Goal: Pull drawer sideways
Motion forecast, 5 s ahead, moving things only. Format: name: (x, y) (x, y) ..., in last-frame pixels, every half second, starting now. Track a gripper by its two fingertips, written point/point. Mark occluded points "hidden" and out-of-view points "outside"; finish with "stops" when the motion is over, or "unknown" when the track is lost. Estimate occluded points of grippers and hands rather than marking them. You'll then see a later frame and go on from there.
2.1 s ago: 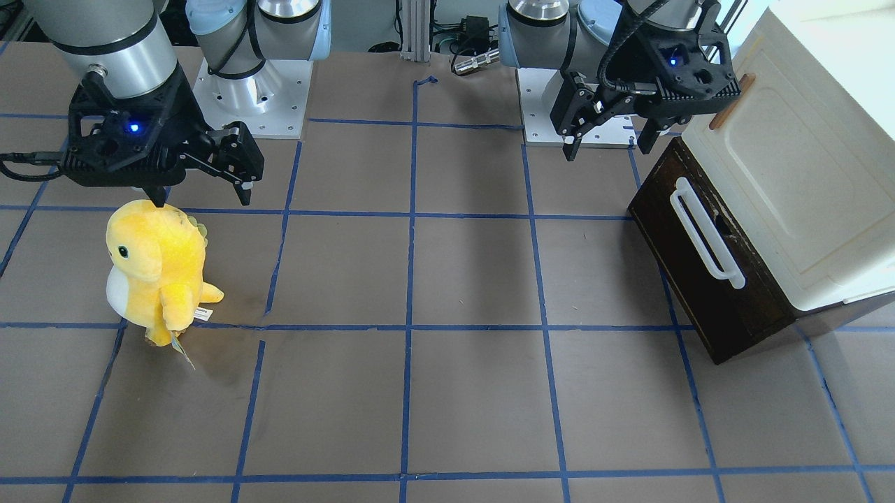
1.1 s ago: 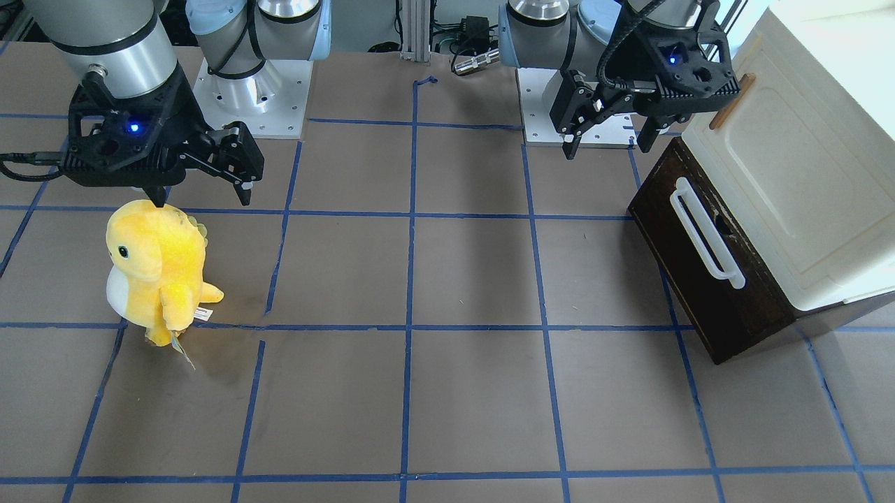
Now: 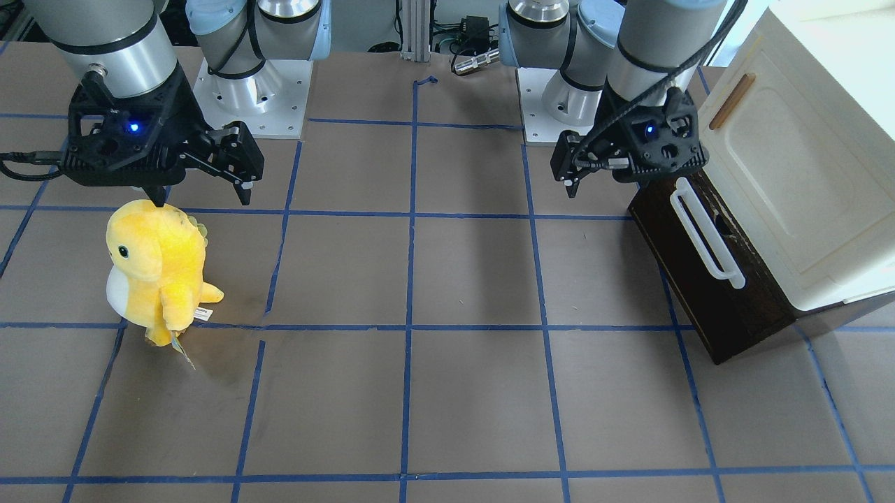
robot's left gripper: (637, 181)/(573, 192) (655, 205)/(596, 221) (668, 212)/(616, 235) (695, 223)/(648, 245) (708, 230)/(665, 249) (710, 232)/(668, 249) (719, 227)/(680, 245) (716, 230)/(693, 241) (707, 233)/(698, 237) stops

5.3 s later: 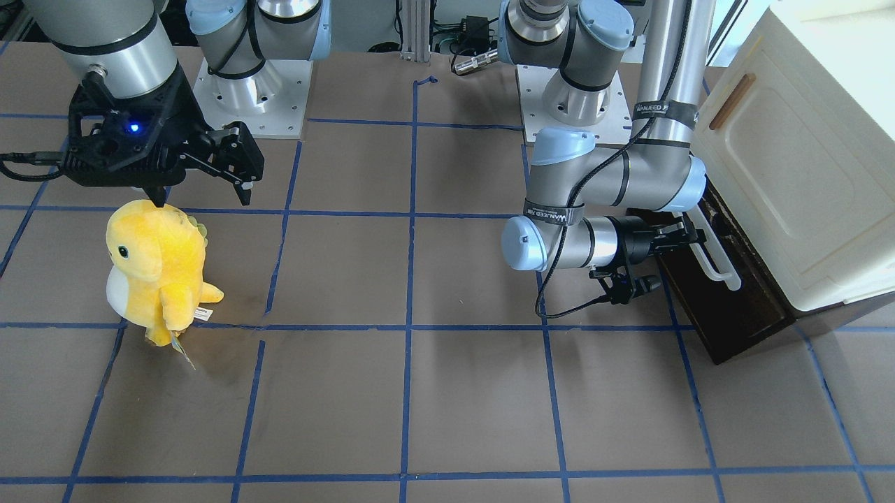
dark wooden drawer with white handle: (775, 239) (770, 240) (765, 241) (760, 242) (755, 243) (750, 244) (746, 244) (743, 245) stops
robot's left gripper: (704, 235)/(695, 239) (700, 236)/(690, 241) (694, 237)/(685, 241) (688, 237)/(679, 240) (683, 238)/(674, 242) (678, 240)/(669, 243) (674, 240)/(665, 244) stops

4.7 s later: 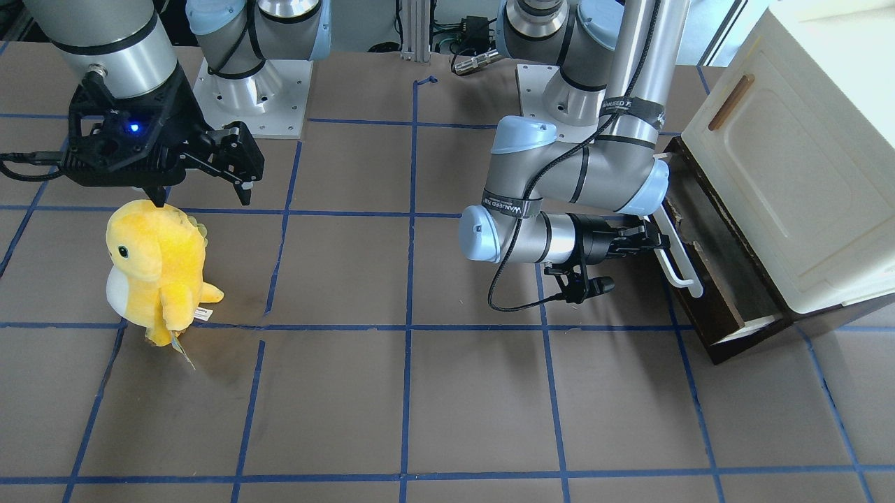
dark wooden drawer with white handle: (740, 246) (738, 247) (736, 248) (734, 248) (731, 249) (730, 249) (727, 249) (723, 250) (719, 250) (713, 252) (708, 253)
robot's left gripper: (668, 242)/(660, 245) (668, 242)/(659, 246) (666, 242)/(657, 246) (664, 242)/(656, 246) (661, 243)/(652, 247) (660, 245)/(651, 249) (657, 246)/(648, 249) (653, 247)/(644, 250) (648, 247)/(640, 251) (644, 248)/(635, 251) (638, 249)/(629, 252)

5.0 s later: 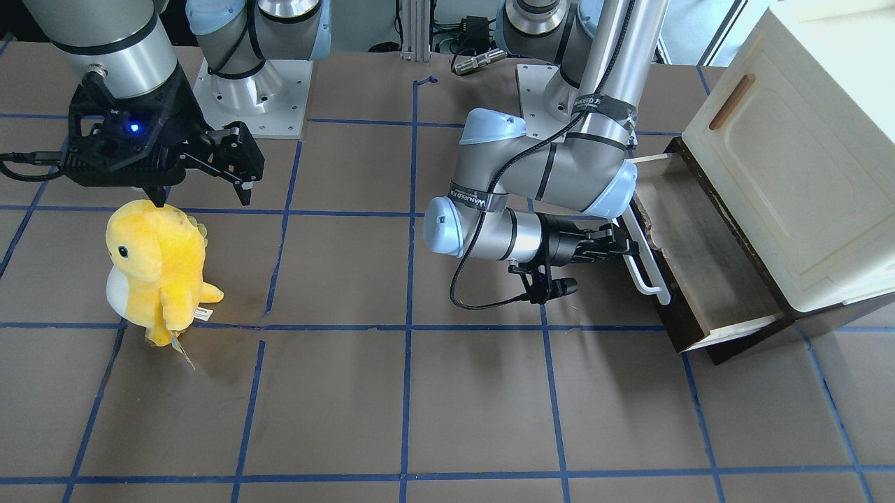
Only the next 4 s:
robot's left gripper: (638, 249)/(629, 252) (633, 250)/(624, 253) (640, 246)/(610, 256) (643, 236)/(598, 252) (637, 184)/(578, 203) (634, 138)/(566, 152) (647, 142)/(579, 149) (634, 150)/(566, 152) (630, 164)/(560, 165)

